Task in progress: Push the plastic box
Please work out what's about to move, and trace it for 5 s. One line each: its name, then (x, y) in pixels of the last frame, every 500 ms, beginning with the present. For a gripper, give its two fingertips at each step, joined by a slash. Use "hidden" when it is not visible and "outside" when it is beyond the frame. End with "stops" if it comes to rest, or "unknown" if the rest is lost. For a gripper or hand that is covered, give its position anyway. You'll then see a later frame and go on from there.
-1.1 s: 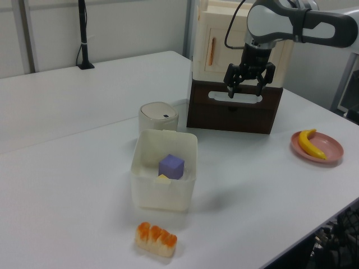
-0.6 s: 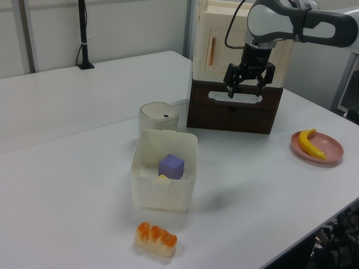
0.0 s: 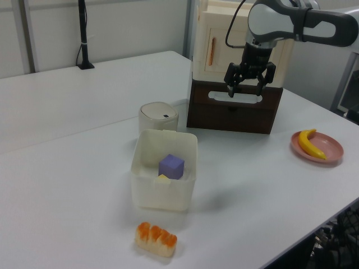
white plastic box: (164, 170) (164, 170) (164, 170) (164, 170) (164, 170) (164, 170) (151, 168) (137, 164) (130, 162) (126, 160) (125, 160)
purple cube: (171, 168) (171, 168) (171, 168) (171, 168) (171, 168) (171, 168) (162, 166) (152, 163) (145, 161) (140, 159) (139, 159)
yellow block: (163, 183) (163, 183) (163, 183) (163, 183) (163, 183) (163, 183) (150, 180) (136, 176) (129, 173) (125, 172) (124, 171)
gripper: (257, 95)/(232, 96) (255, 90)/(230, 90) (248, 106)/(231, 114) (237, 136)/(226, 148) (225, 157)/(217, 173) (213, 159)/(206, 175) (196, 155)/(190, 173) (182, 150)/(175, 168) (173, 143)/(166, 161) (170, 134)/(162, 152) (175, 123)/(167, 140)

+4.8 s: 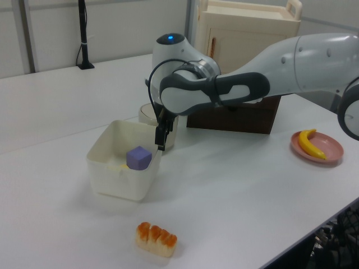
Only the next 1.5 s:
gripper: (169, 131)/(162, 149) (222, 98)/(210, 113) (254, 89)/(229, 92) (258, 87)/(234, 86)

